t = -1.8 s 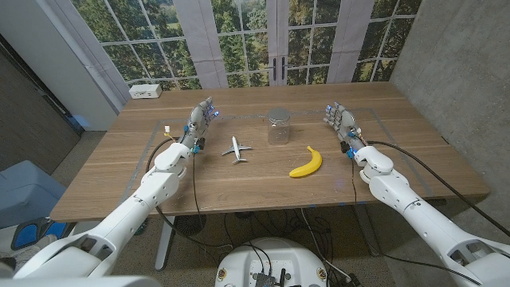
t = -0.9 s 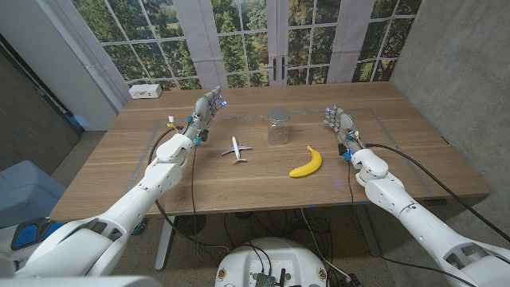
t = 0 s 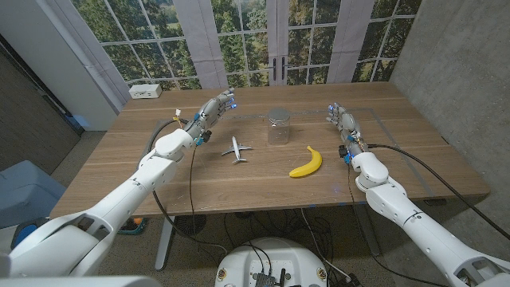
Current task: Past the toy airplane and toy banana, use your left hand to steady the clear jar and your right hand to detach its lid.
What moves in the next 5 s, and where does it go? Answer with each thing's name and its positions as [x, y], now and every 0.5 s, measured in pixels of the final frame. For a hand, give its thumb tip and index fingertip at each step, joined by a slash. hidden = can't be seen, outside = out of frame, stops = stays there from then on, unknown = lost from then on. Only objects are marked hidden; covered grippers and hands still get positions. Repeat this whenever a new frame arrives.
left robot hand: [233, 89]/[234, 104] [240, 91]/[238, 106] [246, 93]/[242, 106] [251, 105]/[251, 100] [256, 114]/[256, 101] [260, 119]/[260, 104] [264, 122]/[263, 106] [267, 126]/[269, 110] [269, 129]/[274, 114] [271, 131]/[275, 118] [273, 134]/[277, 123]
right robot hand: [336, 104]/[330, 108] [338, 104]/[331, 108] [339, 104]/[333, 108] [339, 103]/[333, 108] [339, 103]/[334, 106] [340, 103]/[334, 105] [341, 102]/[335, 105] [343, 102]/[337, 105] [345, 102]/[338, 105] stops

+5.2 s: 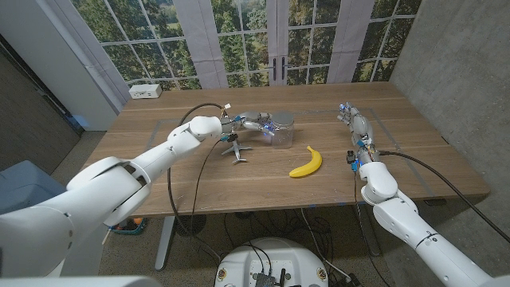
right robot hand: [347, 103]/[341, 107] [345, 103]/[339, 106] [333, 102]/[335, 106] [321, 100]/[328, 101] [313, 97]/[323, 96] [303, 96]/[316, 91] [293, 97]/[306, 91] [286, 102]/[298, 93] [282, 108]/[294, 97] [279, 112]/[291, 101] [276, 116]/[289, 104]

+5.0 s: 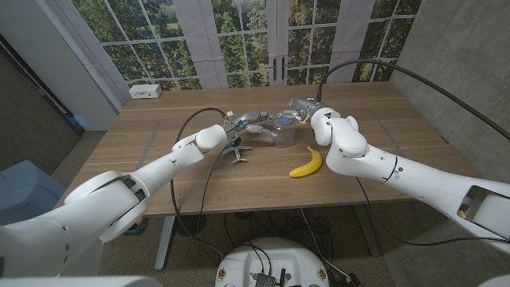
right robot hand: [276, 116]/[289, 104] [272, 118]/[287, 106] [270, 121]/[284, 110] [273, 122]/[283, 111] [275, 123]/[280, 111] [278, 126]/[274, 114] [282, 128]/[271, 118] [282, 127]/[273, 120] [281, 126]/[275, 120] [282, 122]/[280, 115] [283, 119]/[280, 113]

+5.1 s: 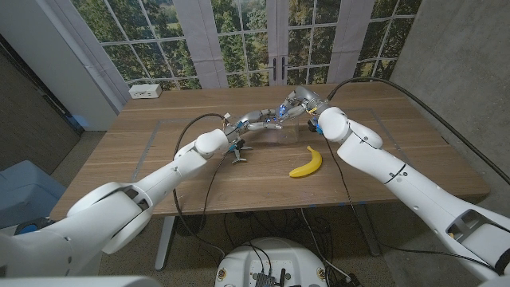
right robot hand: [283, 118]/[280, 112] [282, 116]/[279, 110] [279, 111]/[284, 102] [276, 106]/[289, 95] [277, 103]/[294, 92] [275, 105]/[293, 93] [274, 107]/[291, 98] [278, 109]/[290, 101] [279, 110]/[289, 102] [281, 113]/[283, 104] [283, 115]/[278, 106]

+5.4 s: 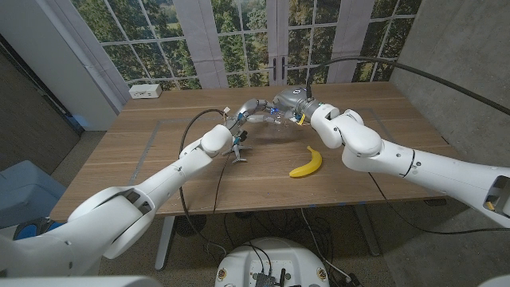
right robot hand: [284, 117]/[273, 108] [274, 115]/[273, 94] [275, 104]/[284, 90] [278, 106]/[292, 92] [280, 108]/[288, 96] [282, 110]/[284, 100] [284, 111]/[281, 103] [288, 112]/[279, 104] [286, 109]/[279, 101] [281, 102]/[284, 93] [278, 98]/[289, 88]

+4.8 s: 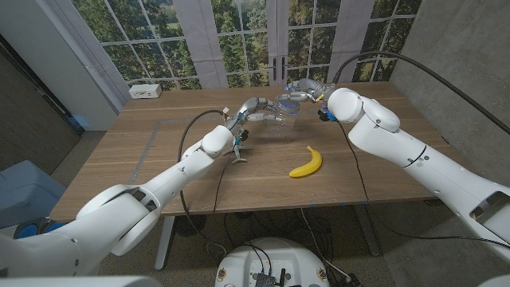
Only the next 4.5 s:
right robot hand: [278, 98]/[287, 88] [280, 99]/[292, 90] [281, 103]/[293, 94] [280, 108]/[292, 96] [281, 110]/[289, 98] [283, 111]/[284, 100] [289, 114]/[281, 102] [292, 116]/[275, 109] [283, 117]/[269, 107] [272, 109]/[273, 91]

